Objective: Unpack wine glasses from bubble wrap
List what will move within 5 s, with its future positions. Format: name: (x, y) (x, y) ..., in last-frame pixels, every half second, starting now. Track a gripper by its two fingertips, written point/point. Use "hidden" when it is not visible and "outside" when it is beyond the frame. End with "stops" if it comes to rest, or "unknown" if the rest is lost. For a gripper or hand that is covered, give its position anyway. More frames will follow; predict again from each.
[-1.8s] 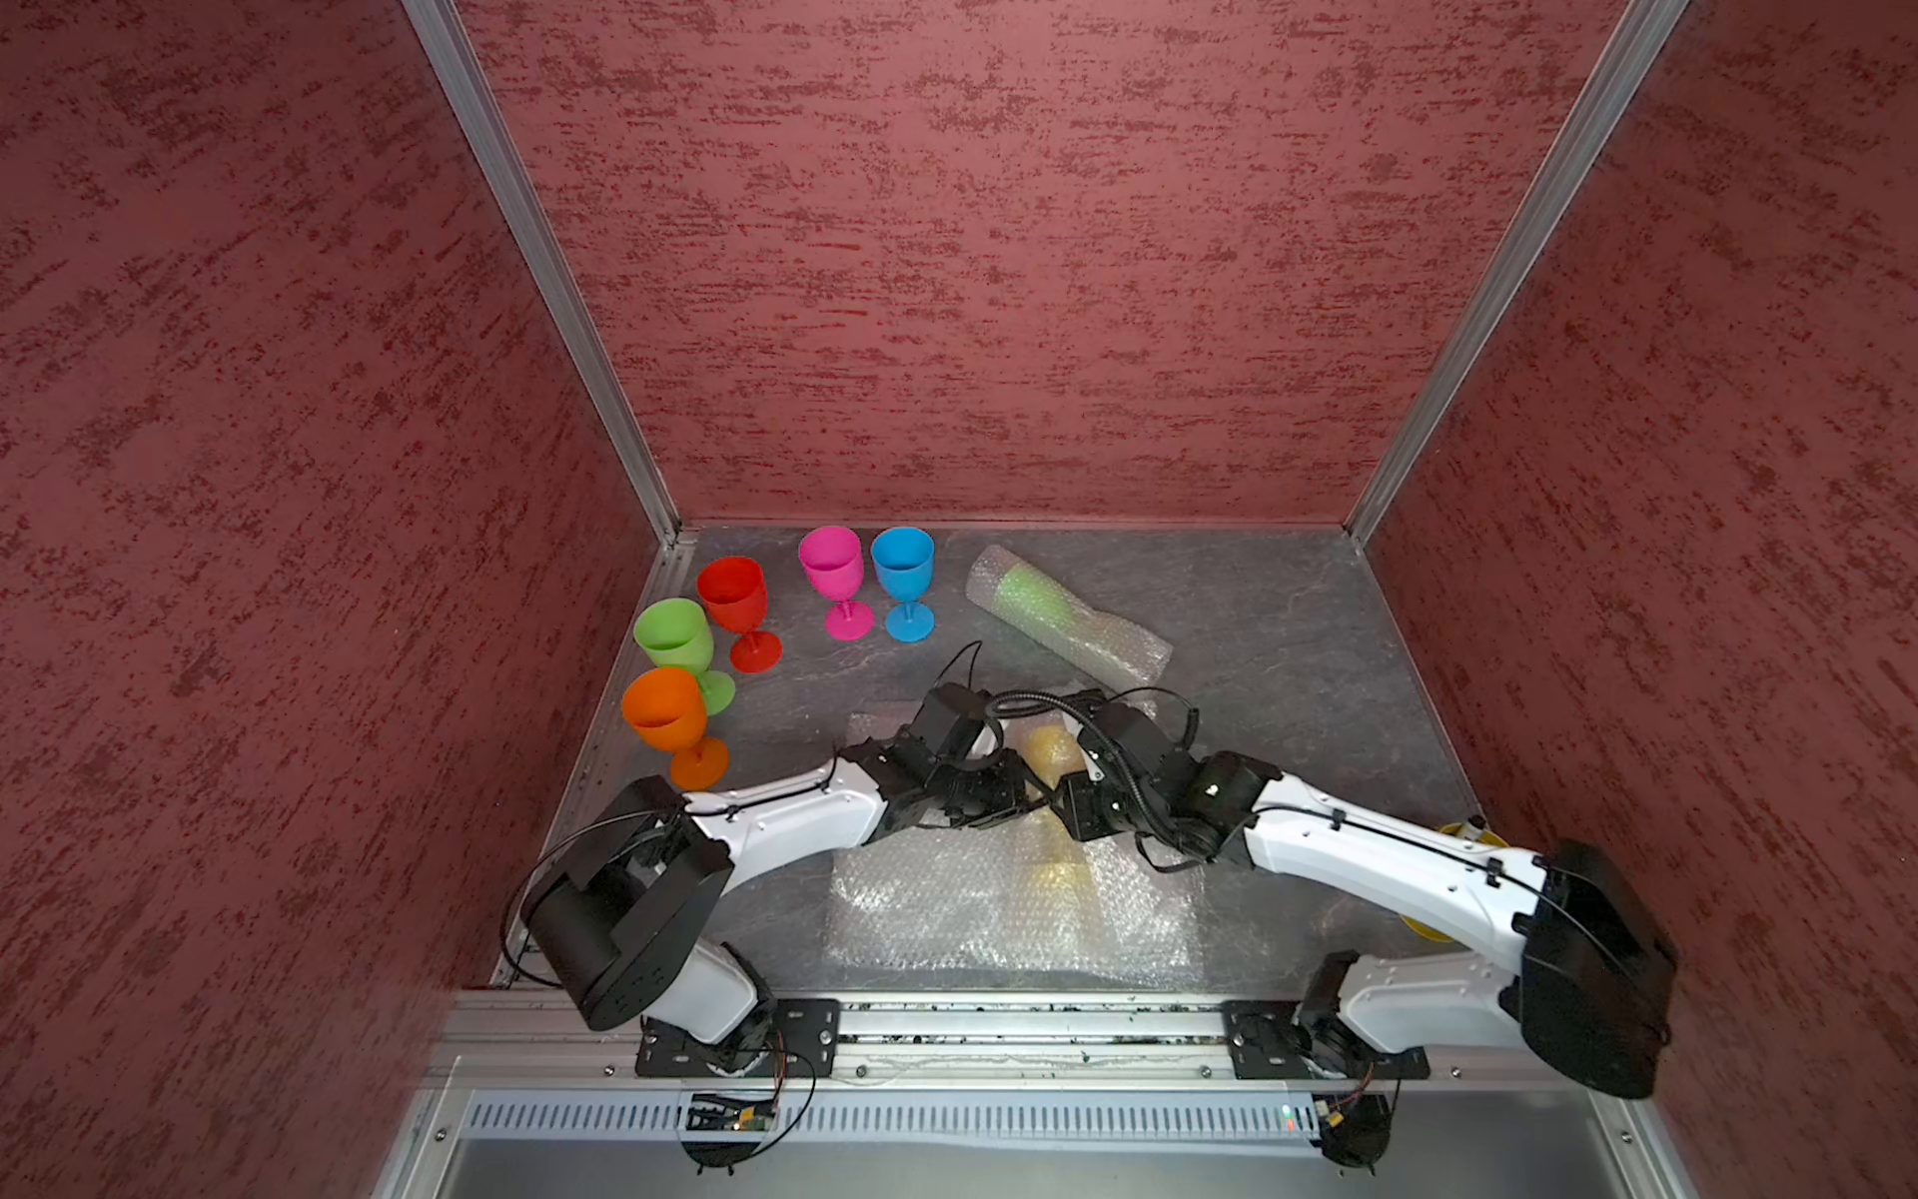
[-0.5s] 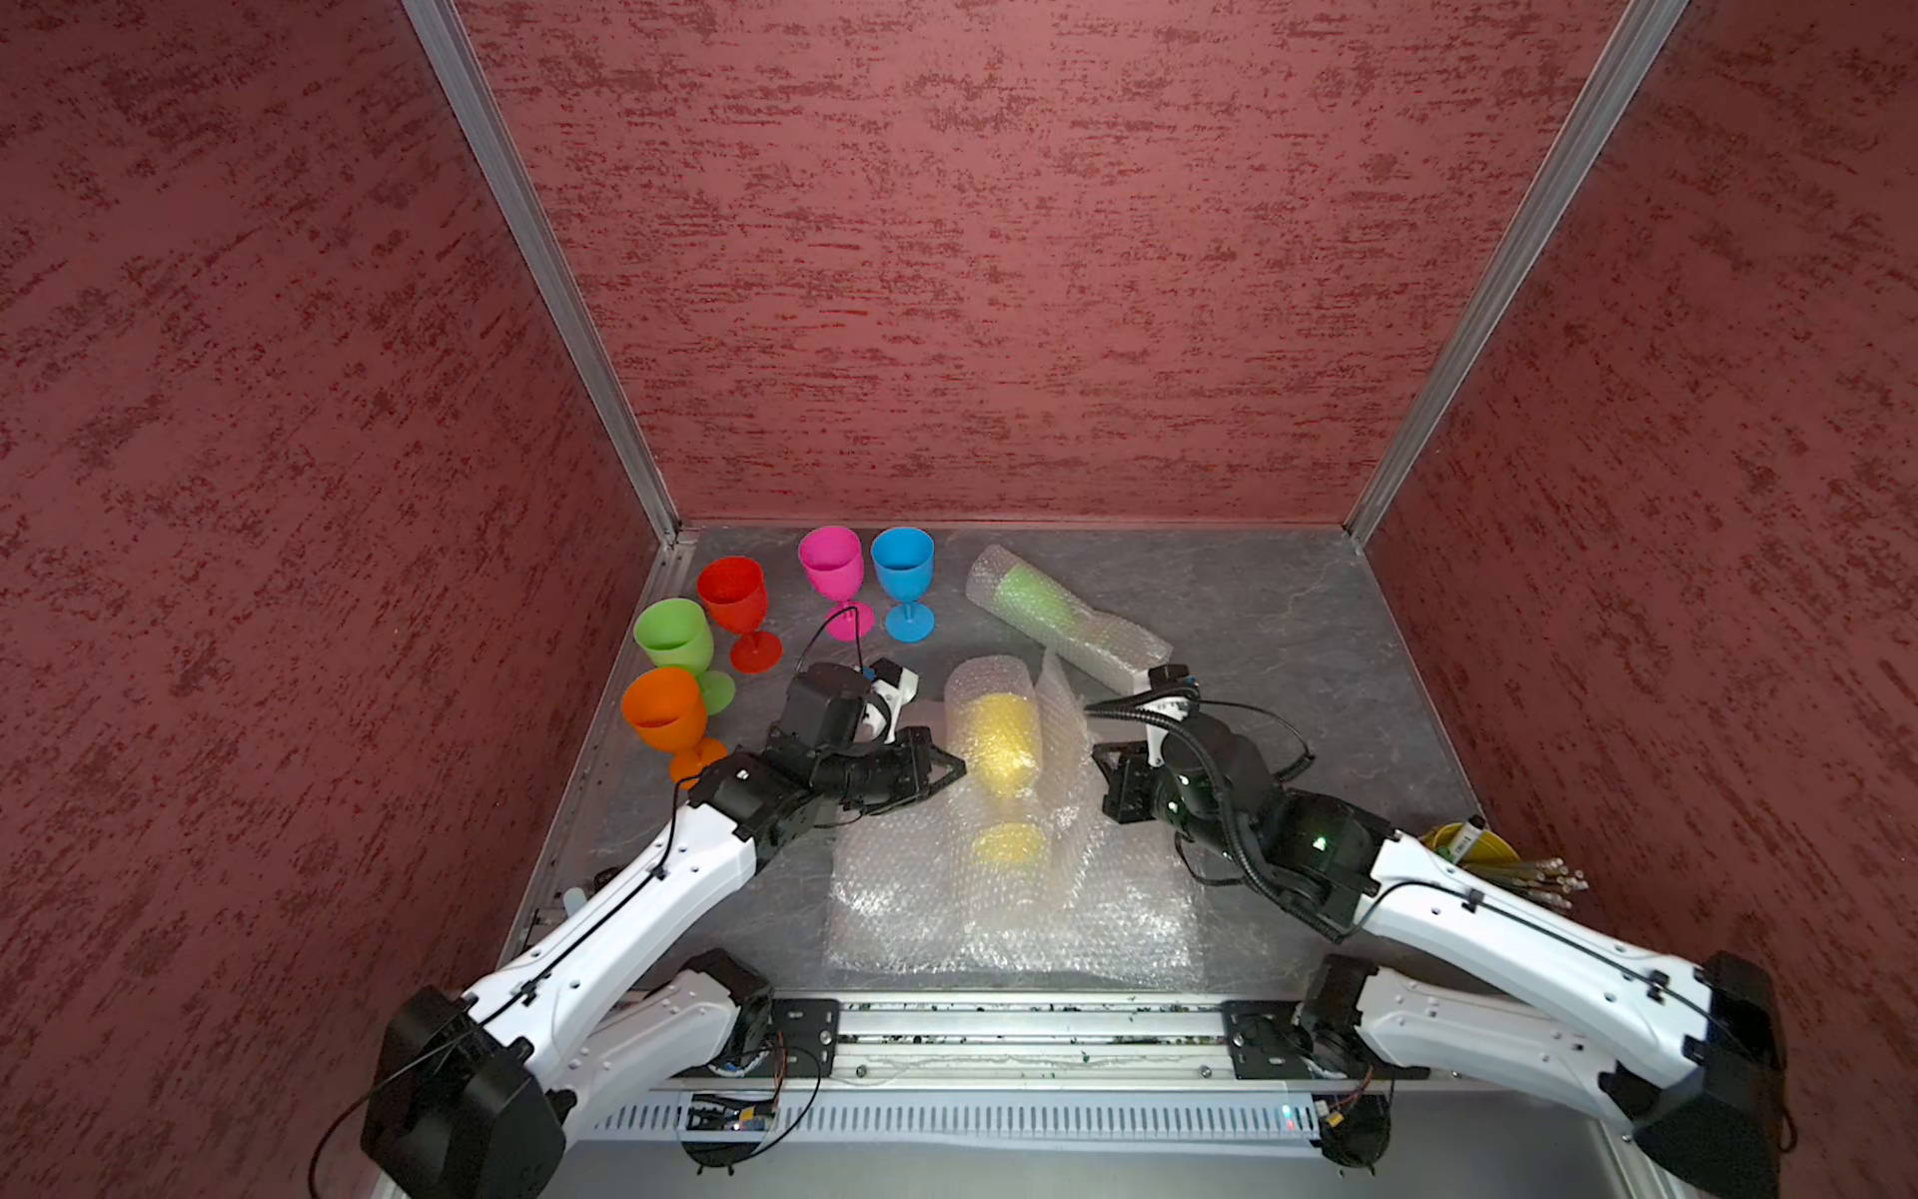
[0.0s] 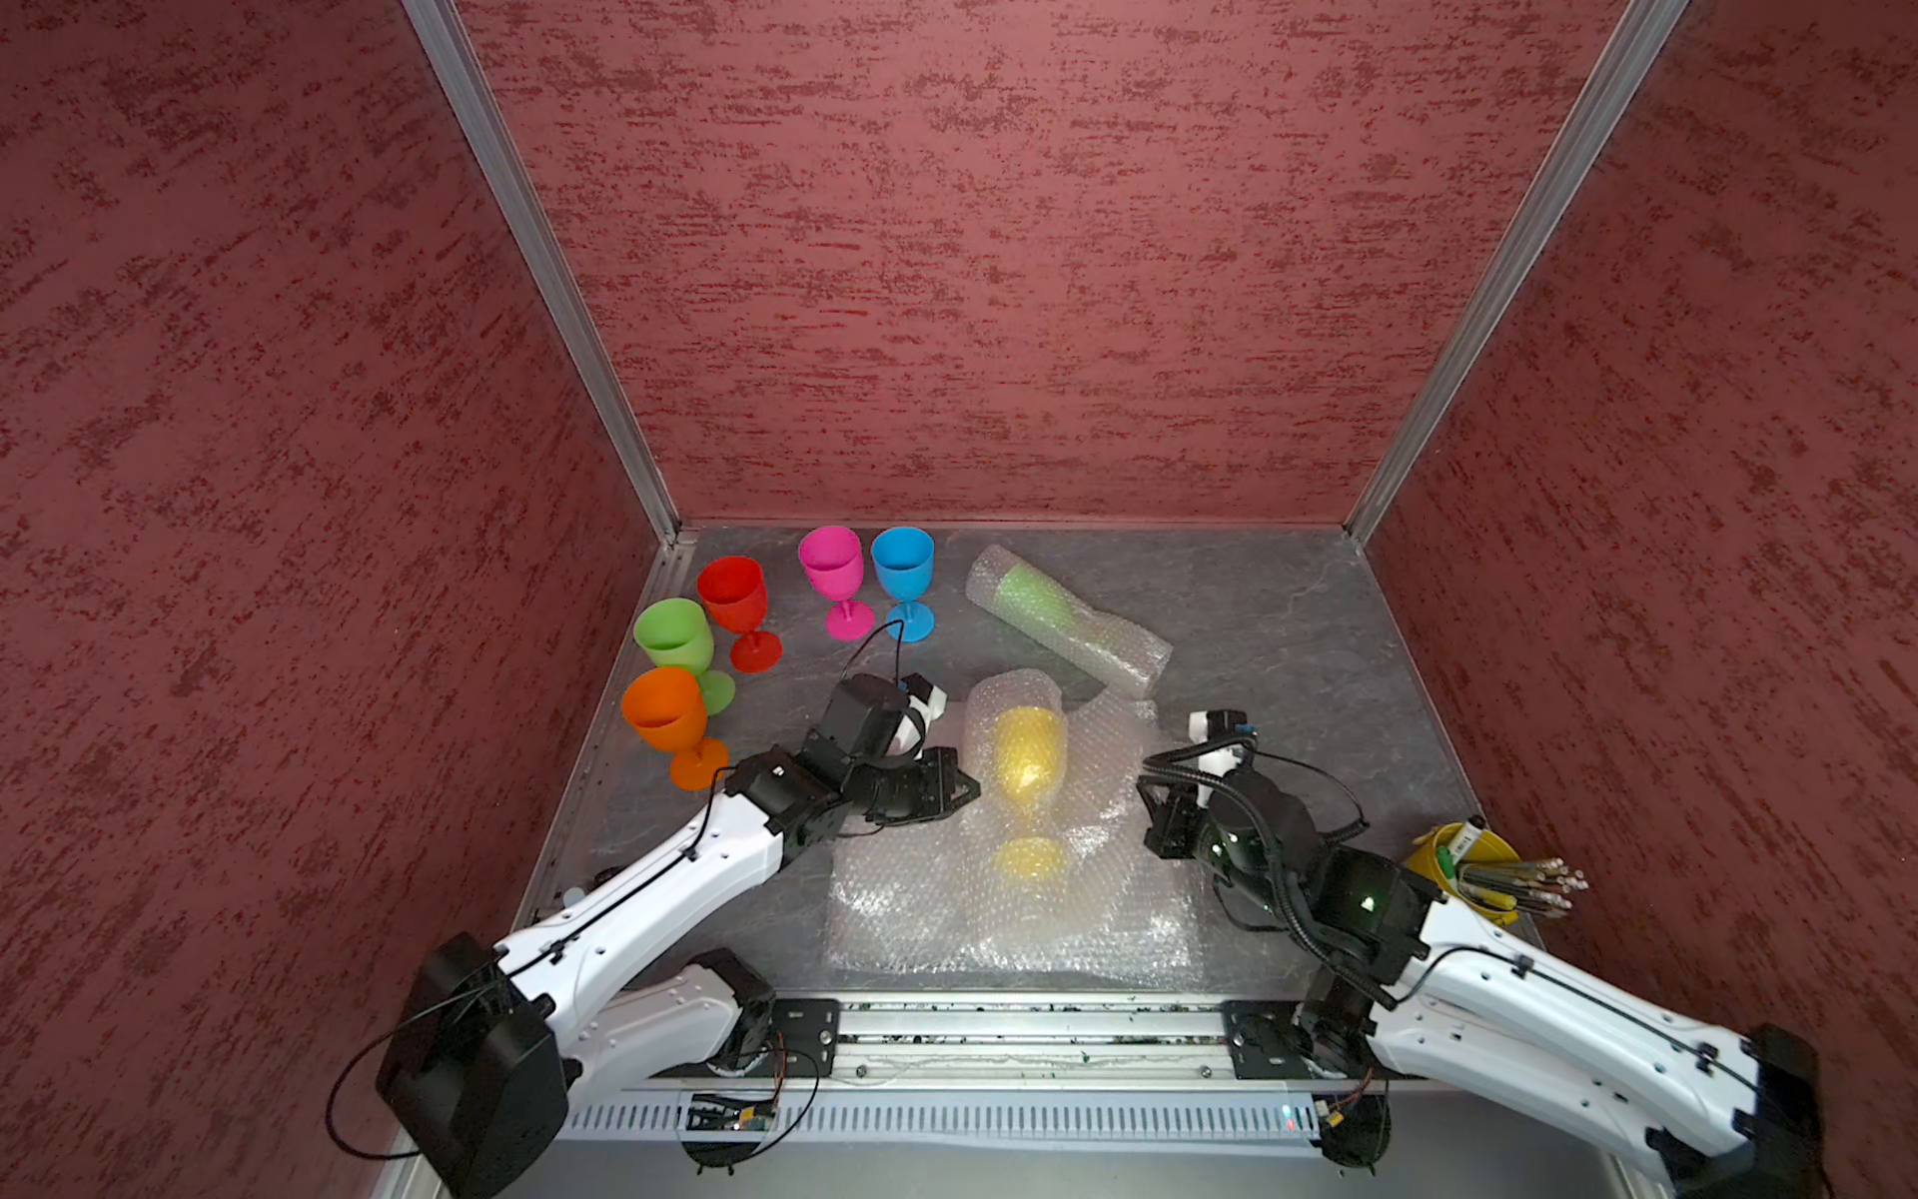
yellow wine glass: (1028, 779) (1043, 788) (1043, 791) (1043, 791) (1043, 791) (1043, 791) (1043, 792) (1035, 796) (1016, 800) (997, 805) (978, 808)
robot's left gripper: (976, 790)/(977, 790) (977, 805)/(982, 804) (956, 806)/(989, 797) (948, 811)/(981, 800) (941, 812)/(974, 801) (936, 805)/(969, 792) (933, 802)/(965, 789) (925, 798)/(961, 784) (919, 783)/(957, 770) (883, 745)/(922, 733) (850, 741)/(894, 727)
robot's right gripper: (1139, 783)/(1140, 783) (1148, 826)/(1167, 829) (1152, 818)/(1163, 818) (1158, 794)/(1159, 794) (1151, 793)/(1180, 801) (1154, 799)/(1156, 799) (1146, 758)/(1146, 758) (1131, 731)/(1194, 740) (1137, 740)/(1138, 741) (1045, 810)/(1046, 810) (895, 791)/(908, 788)

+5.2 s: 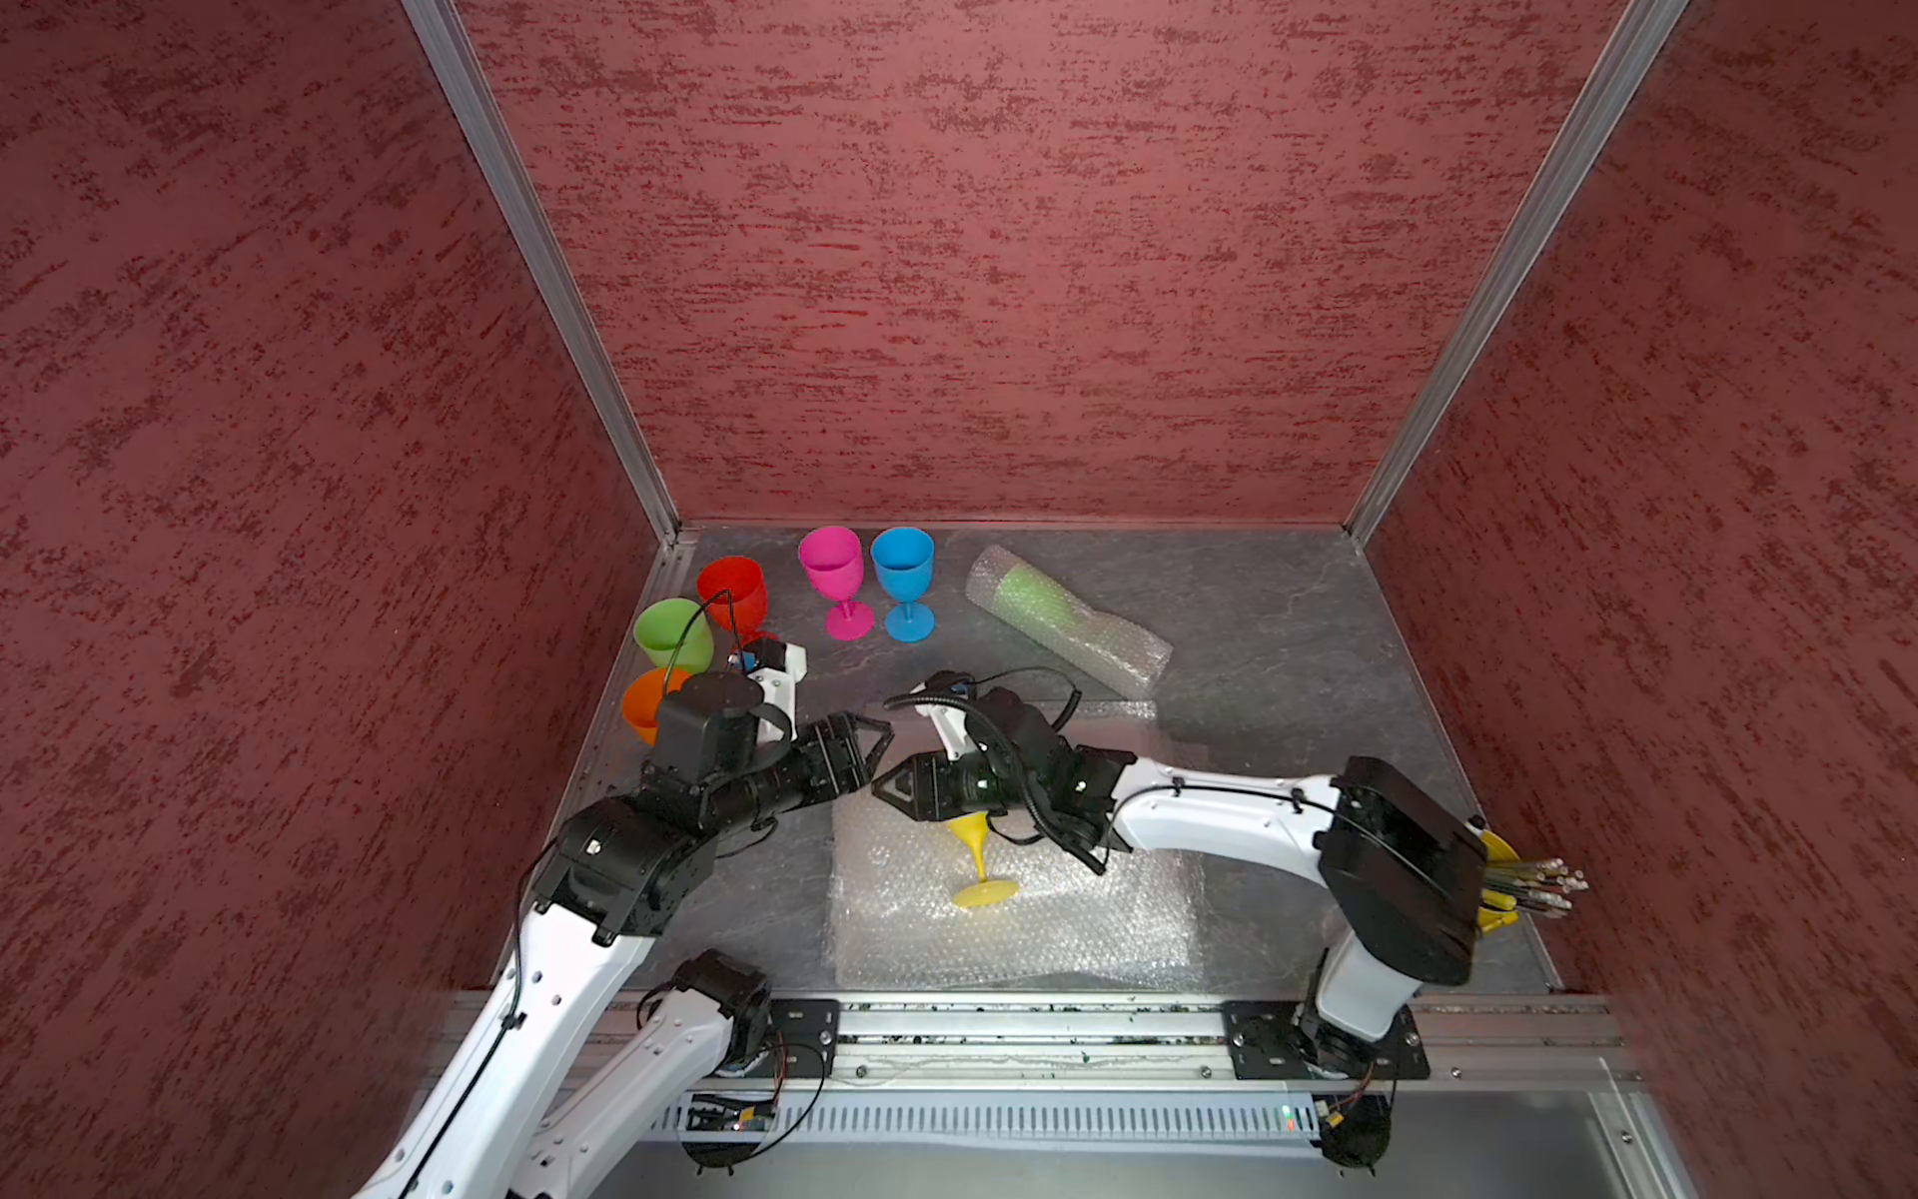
yellow wine glass: (971, 809) (968, 809) (977, 800) (993, 797) (1007, 794) (1007, 794) (994, 770) (971, 725) (902, 656) (968, 608) (959, 588)
robot's left gripper: (844, 745)/(891, 730) (867, 838)/(915, 811) (891, 831)/(937, 802) (901, 810)/(952, 784) (923, 721)/(996, 702) (961, 758)/(1036, 746) (979, 777)/(1034, 766) (943, 685)/(1000, 676) (866, 620)/(920, 620) (938, 572)/(988, 593) (934, 558)/(980, 575)
robot's right gripper: (876, 781)/(898, 777) (1067, 772)/(1073, 773) (1118, 807)/(1119, 807) (1147, 795)/(1164, 802) (1118, 743)/(1169, 760) (1115, 759)/(1166, 777) (1119, 763)/(1170, 780) (1130, 744)/(1181, 758) (1127, 734)/(1179, 745) (1125, 730)/(1177, 740) (1138, 713)/(1193, 724)

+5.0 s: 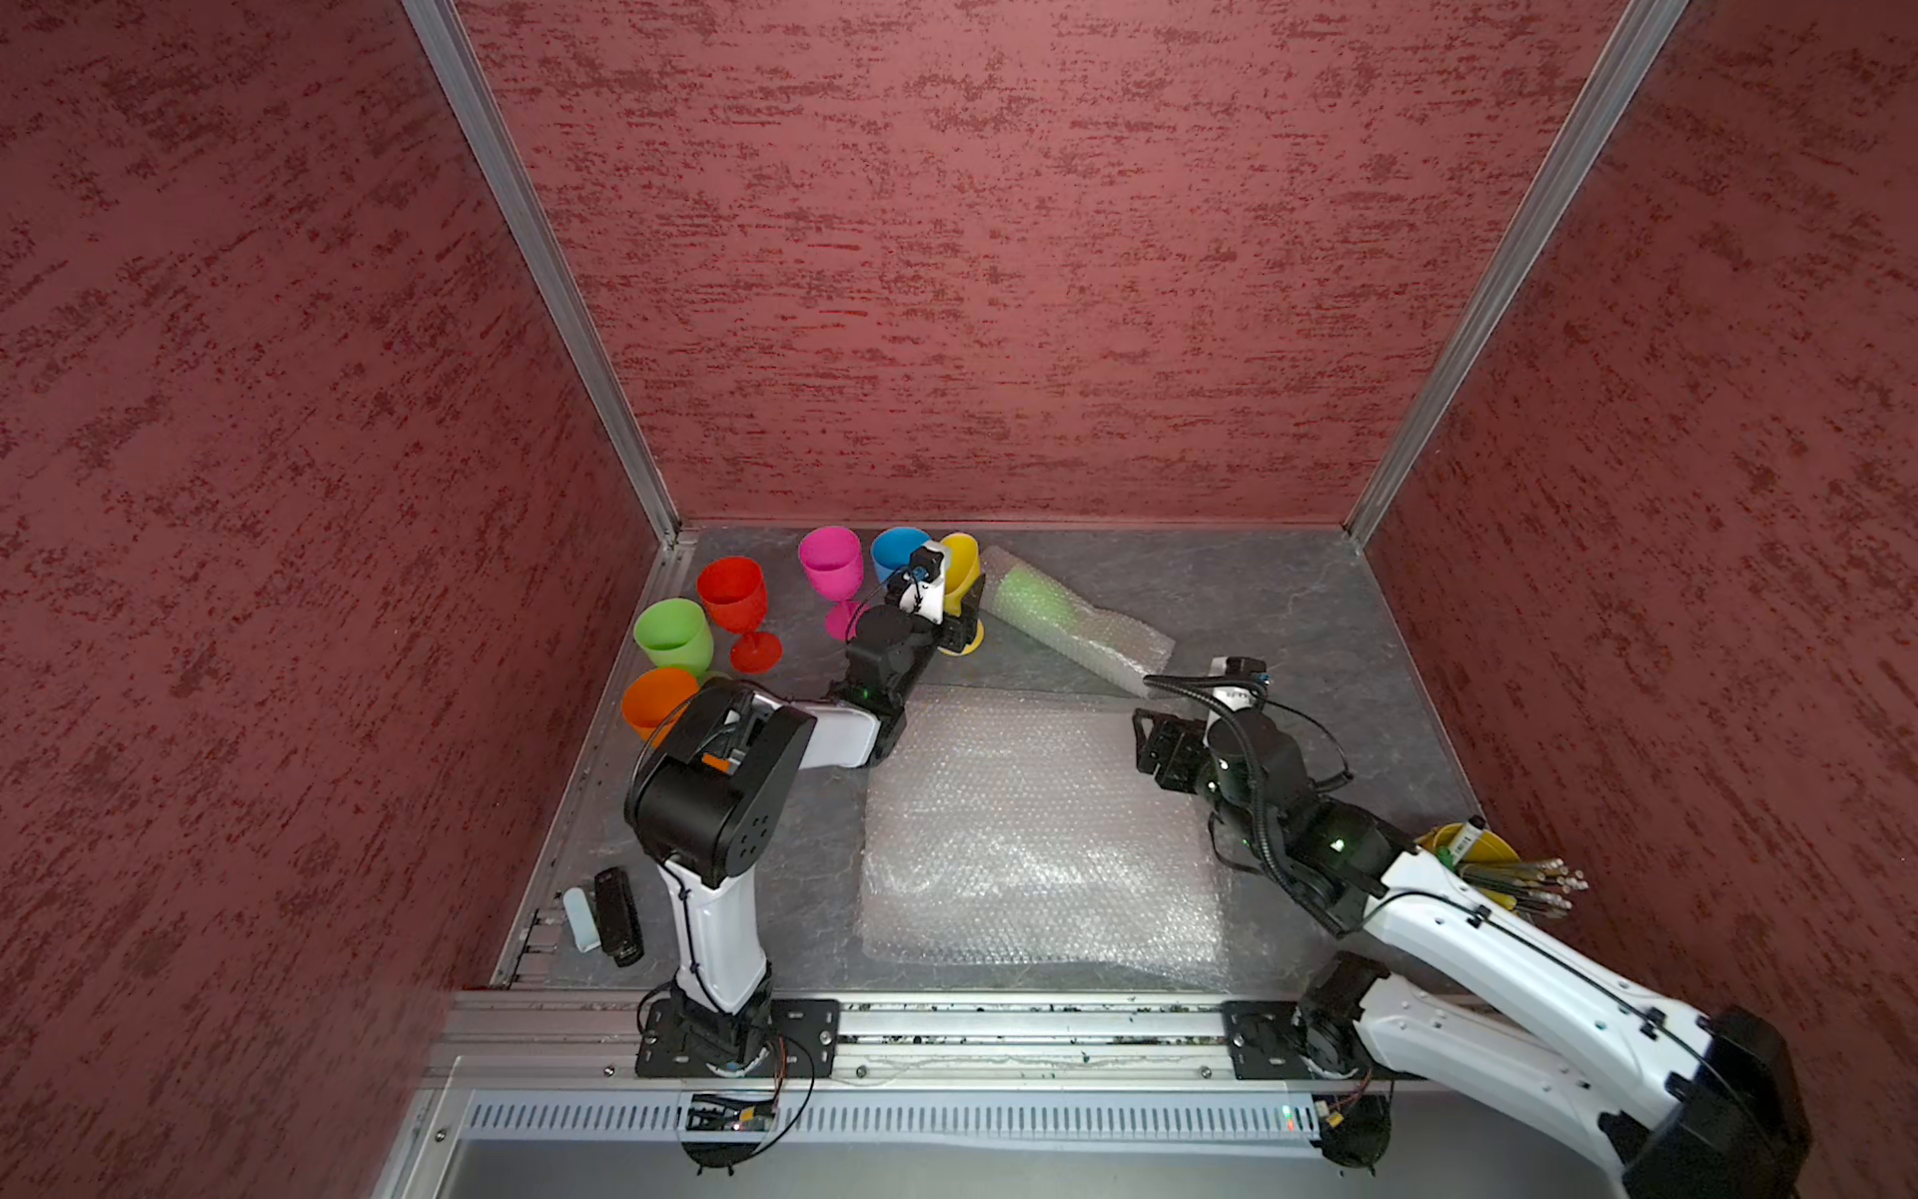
green wine glass: (1061, 614) (1061, 614) (1061, 614) (1061, 614) (1061, 614) (1061, 614) (1075, 600) (1103, 546) (1164, 554) (1174, 730) (1160, 802)
bubble wrap sheet: (1067, 617) (1067, 617) (1067, 617) (1067, 617) (1067, 617) (1067, 617) (1083, 610) (1110, 566) (1159, 582) (1169, 745) (1162, 816)
robot's left gripper: (934, 558)/(980, 575) (927, 562)/(978, 578) (919, 562)/(982, 578) (895, 489)/(975, 504) (856, 539)/(942, 546) (902, 715)/(973, 750) (893, 703)/(967, 748) (891, 701)/(966, 744) stops
robot's right gripper: (1138, 713)/(1193, 724) (1139, 712)/(1196, 723) (1142, 707)/(1200, 719) (1150, 690)/(1212, 702) (1098, 612)/(1173, 597) (1043, 616)/(1100, 588) (1038, 615)/(1080, 594) (1080, 573)/(1109, 564) (1136, 531)/(1175, 535) (1127, 716)/(1167, 733) (1133, 775)/(1187, 797)

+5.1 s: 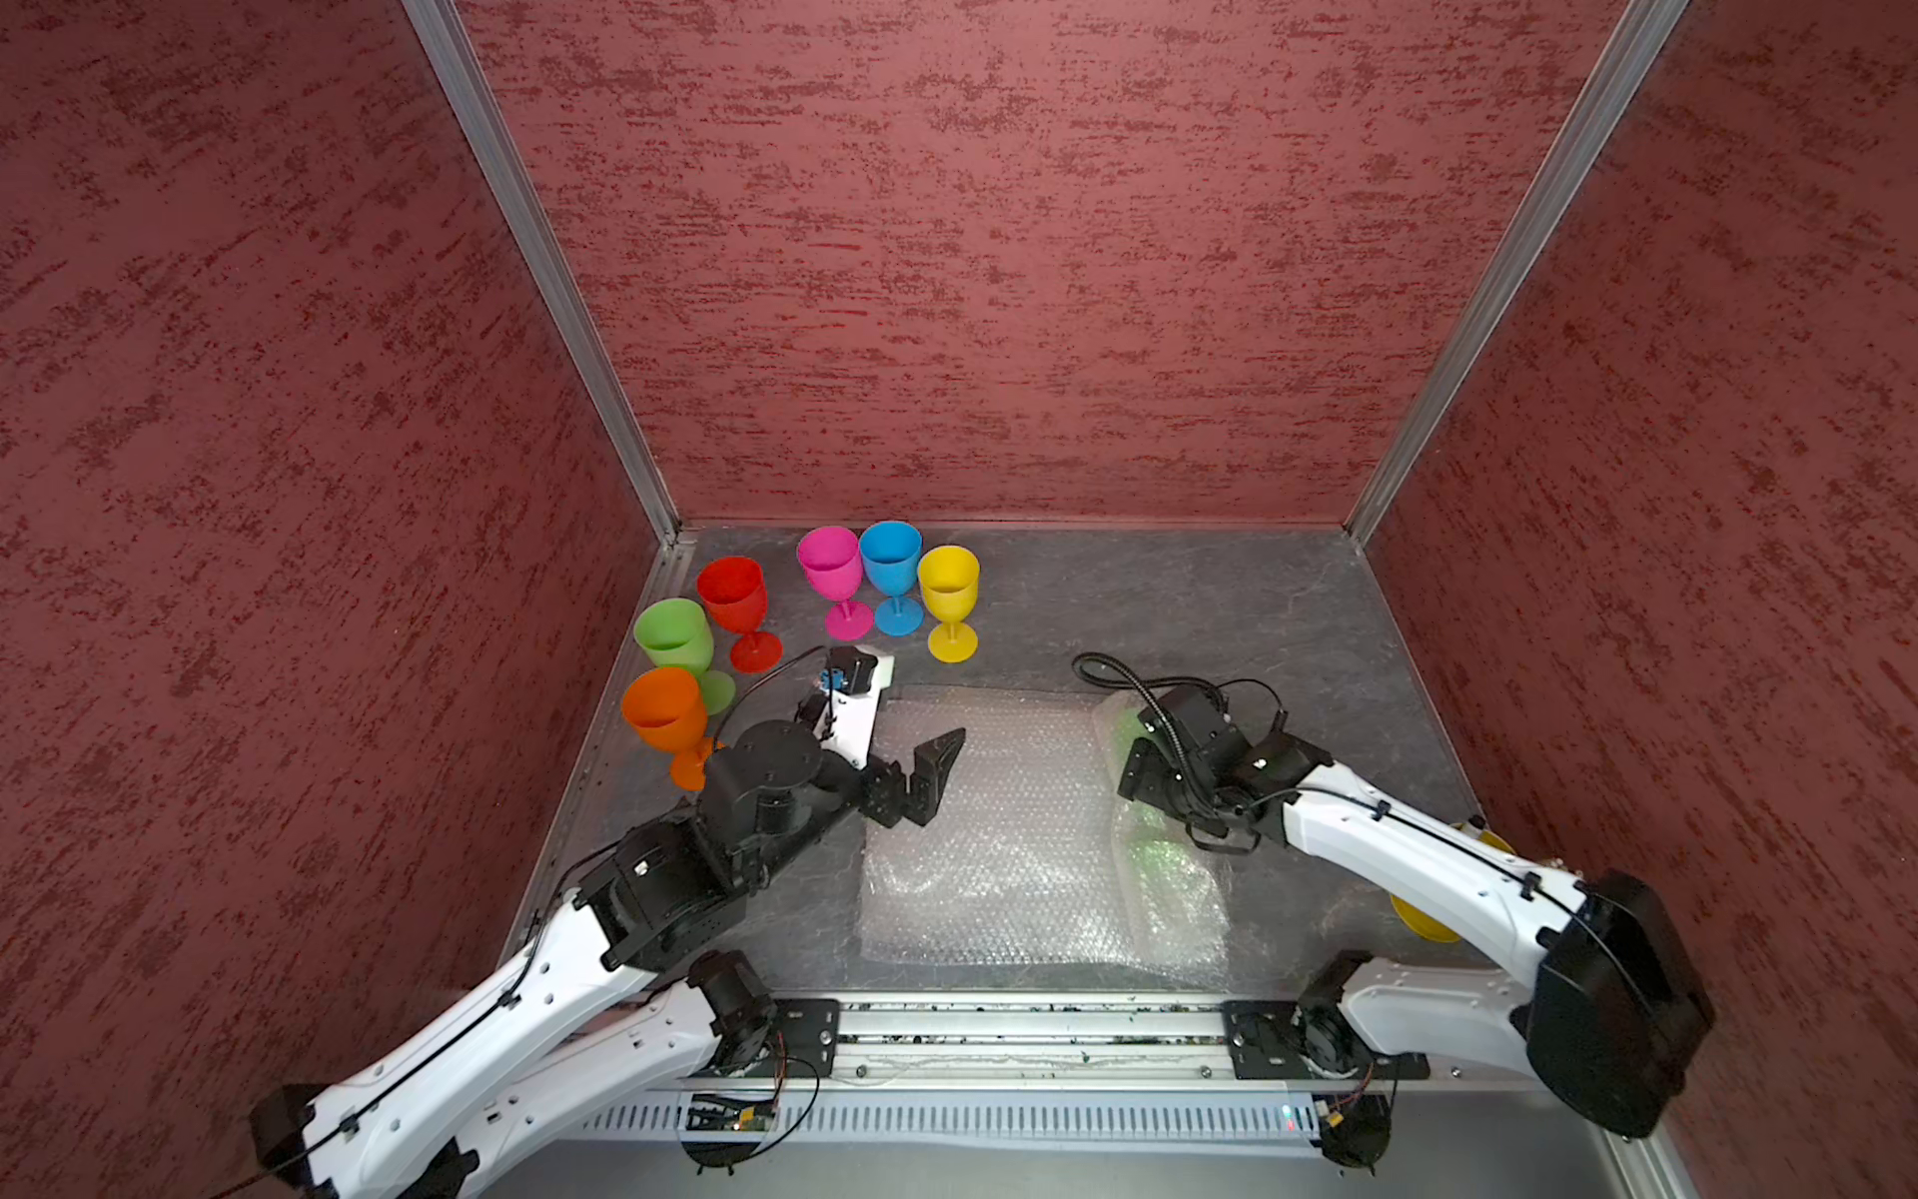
green wine glass: (1157, 809) (1080, 804) (1018, 800) stops
bubble wrap sheet: (1160, 824) (1082, 821) (1019, 819) (1018, 820) (1016, 821) (1016, 821) (1017, 820) (1022, 818) stops
robot's left gripper: (884, 695)/(962, 733) (883, 693)/(962, 728) (941, 741)/(1012, 758) (904, 779)/(966, 771) (947, 813)/(986, 803) (968, 811)/(995, 801) (997, 797)/(1004, 794) (1016, 794)/(1017, 794) (1019, 796)/(1019, 796) (1009, 794)/(1010, 794) (989, 793)/(990, 793)
robot's right gripper: (1124, 775)/(1183, 799) (1023, 732)/(1062, 756) (1061, 784)/(1091, 792) (1024, 808)/(1061, 812) (1032, 807)/(1059, 810) (1036, 811)/(1061, 814) (1030, 794)/(1065, 796) (1016, 787)/(1058, 786) (1046, 788)/(1068, 786) (1070, 778)/(1075, 778) (1116, 790)/(1133, 790)

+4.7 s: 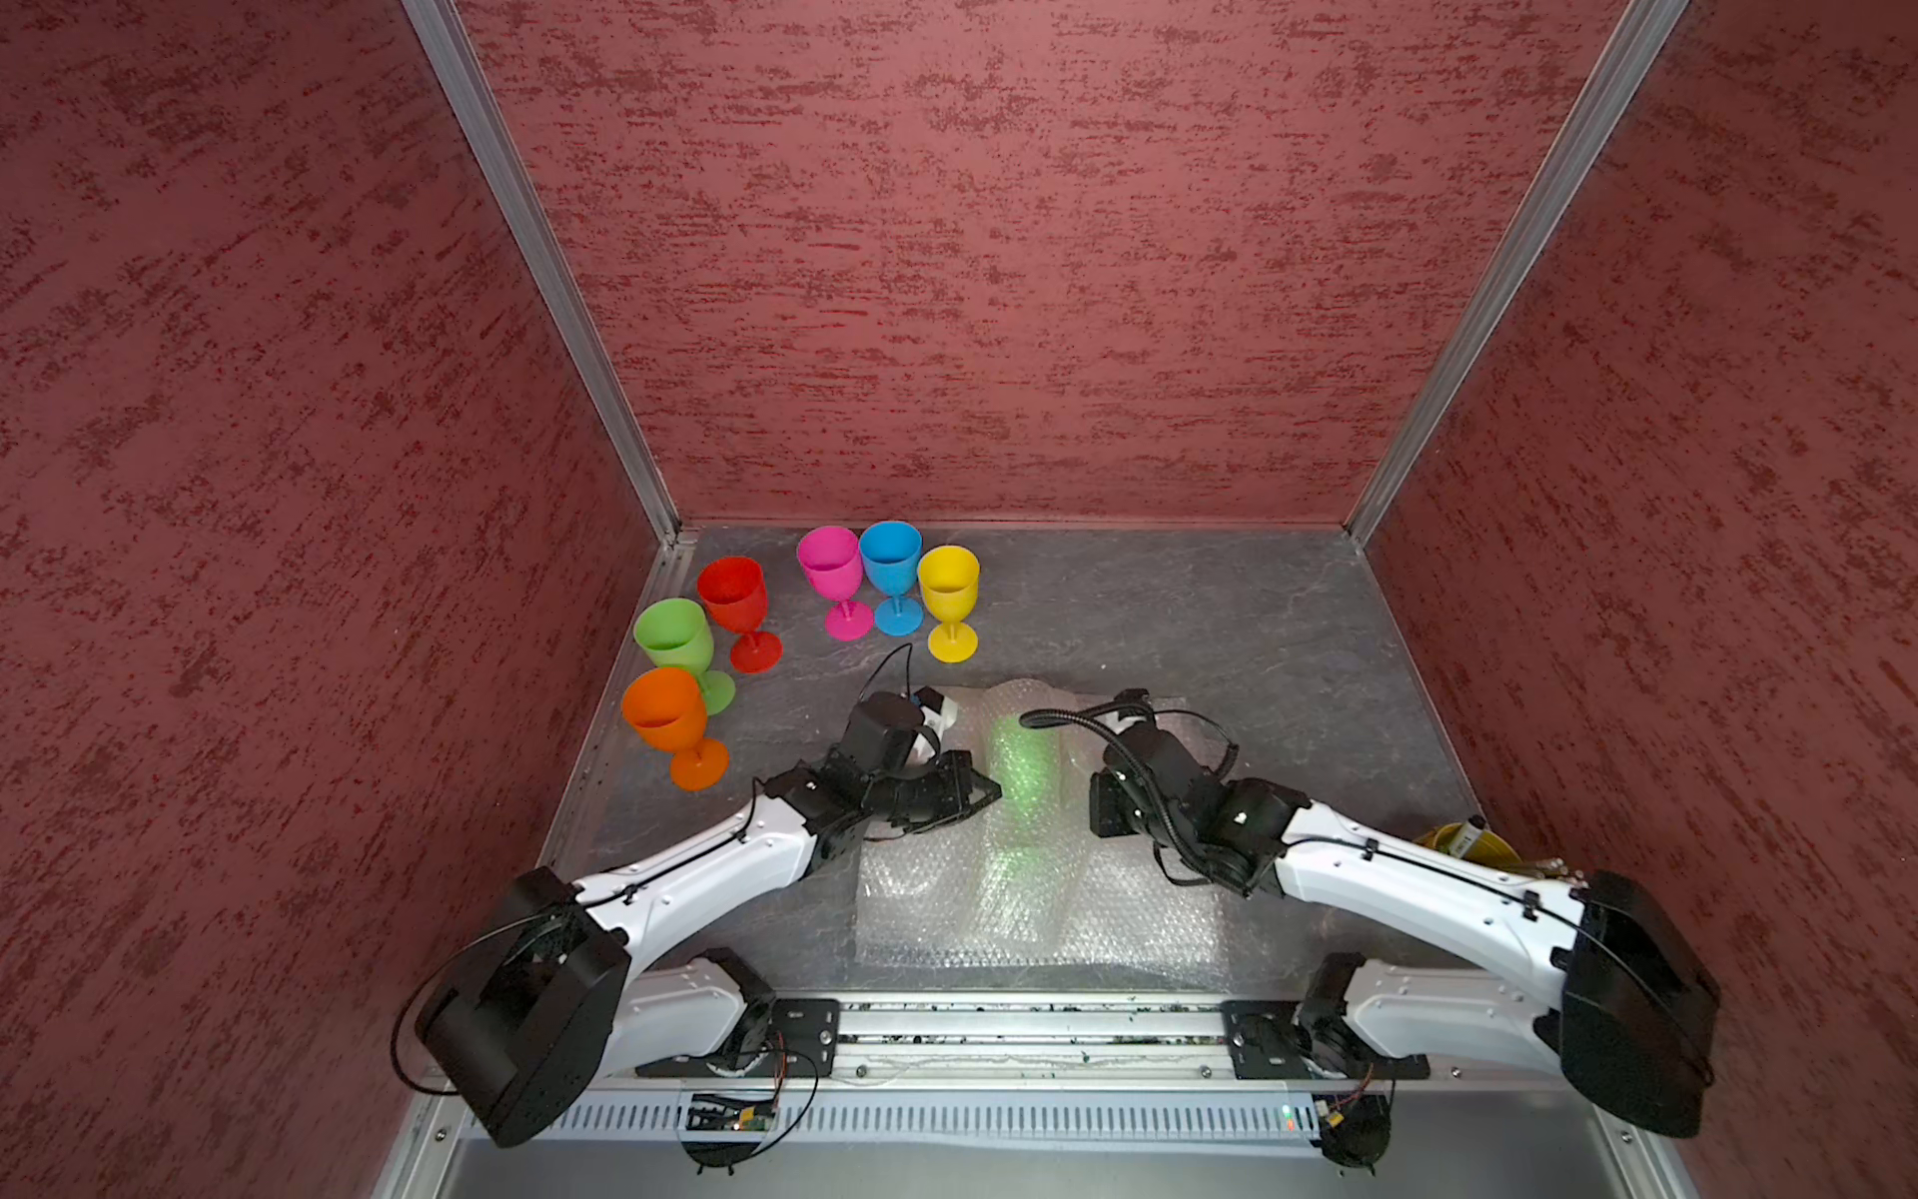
robot's left gripper: (998, 792)/(999, 792) (985, 796)/(986, 796) (979, 800)/(980, 800) (980, 798)/(981, 797) (980, 797)/(981, 797) (978, 796)/(979, 795) (982, 787)/(982, 787) (1002, 801)/(1003, 800) (998, 802)/(1019, 796) (969, 793)/(1015, 781) (934, 757)/(982, 748)
robot's right gripper: (1094, 783)/(1097, 782) (1125, 787)/(1150, 788) (1131, 783)/(1155, 789) (1114, 790)/(1144, 799) (1116, 779)/(1147, 790) (1117, 803)/(1129, 808) (1142, 792)/(1142, 792) (1168, 796)/(1169, 796) (1197, 753)/(1226, 765) (1140, 766)/(1143, 767) (1086, 797)/(1092, 798)

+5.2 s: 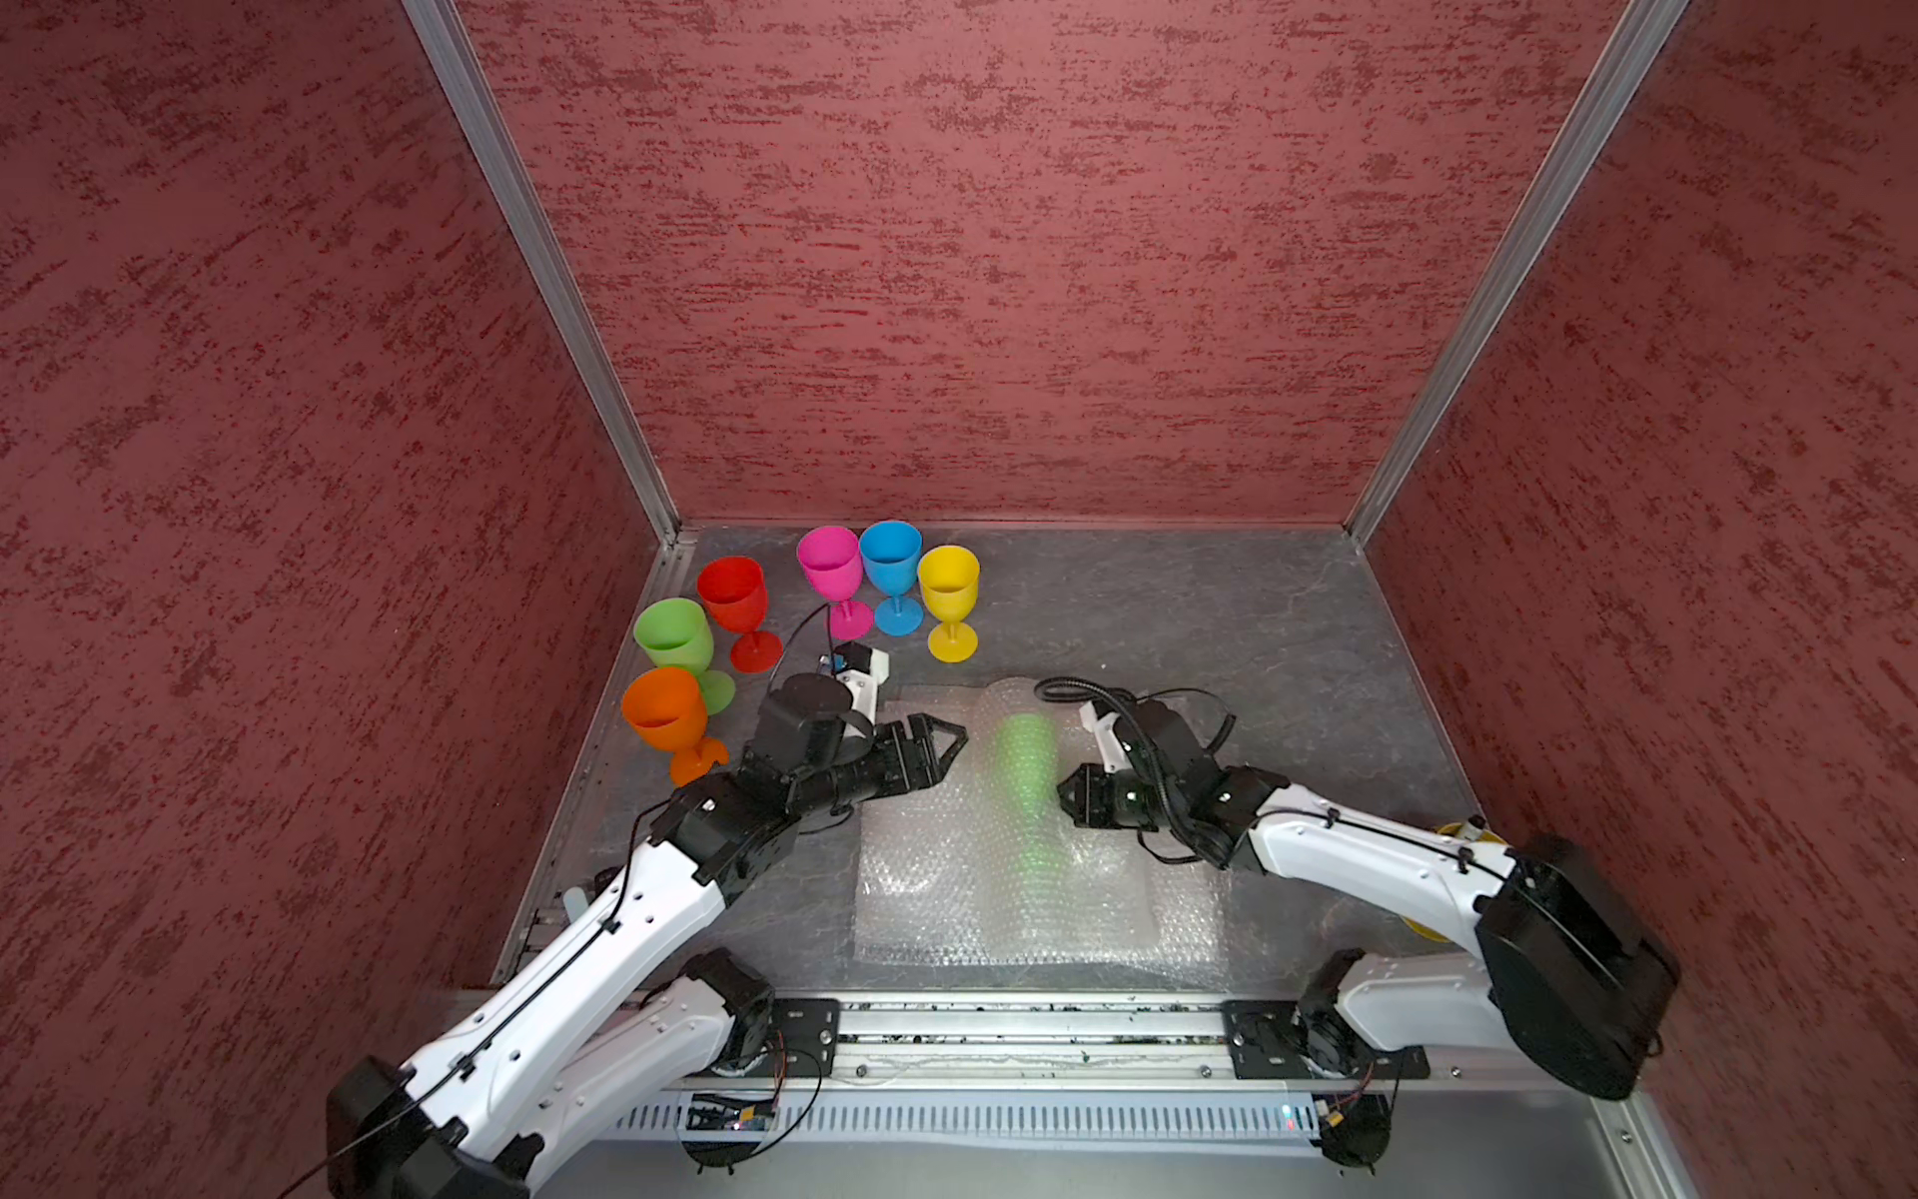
green wine glass: (1031, 785) (1007, 785) (1010, 785) (1010, 785) (1010, 785) (1013, 788) (1002, 787) (976, 765) (918, 701) (850, 638) (812, 620)
robot's left gripper: (916, 746)/(964, 735) (908, 738)/(953, 725) (915, 808)/(960, 788) (900, 754)/(957, 731) (956, 736)/(1034, 726) (968, 774)/(1042, 764) (966, 764)/(1026, 753) (949, 724)/(1012, 715) (889, 661)/(944, 660) (788, 613)/(843, 604) (756, 617)/(807, 601)
robot's right gripper: (1049, 796)/(1055, 797) (957, 773)/(968, 773) (1066, 747)/(1082, 750) (1126, 783)/(1161, 793) (1134, 751)/(1179, 764) (1130, 762)/(1175, 776) stops

